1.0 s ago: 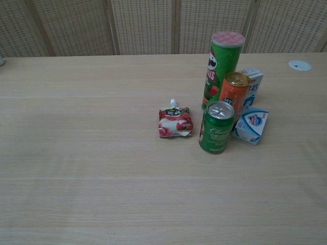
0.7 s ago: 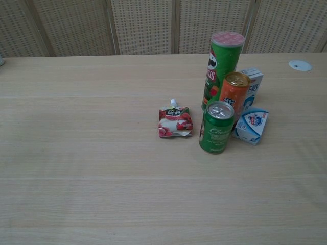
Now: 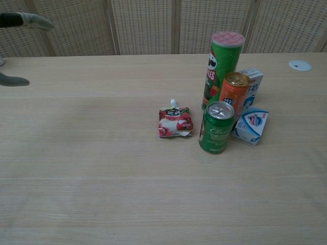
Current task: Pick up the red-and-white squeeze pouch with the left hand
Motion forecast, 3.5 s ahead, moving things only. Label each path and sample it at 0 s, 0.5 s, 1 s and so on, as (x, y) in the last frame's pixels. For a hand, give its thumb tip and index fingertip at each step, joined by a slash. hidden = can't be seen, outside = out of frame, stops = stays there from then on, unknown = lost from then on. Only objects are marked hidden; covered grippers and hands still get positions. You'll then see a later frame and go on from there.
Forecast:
red-and-white squeeze pouch: (175, 121) (175, 121) (175, 121) (175, 121) (174, 120) (165, 119) (158, 102) (146, 44)
left robot hand: (29, 83)/(54, 27) (123, 104)/(152, 60) (165, 126)/(192, 91) (173, 138)/(198, 105) (172, 139)/(192, 107) (169, 133)/(181, 112) (164, 109)/(171, 94) (154, 51)/(160, 32)

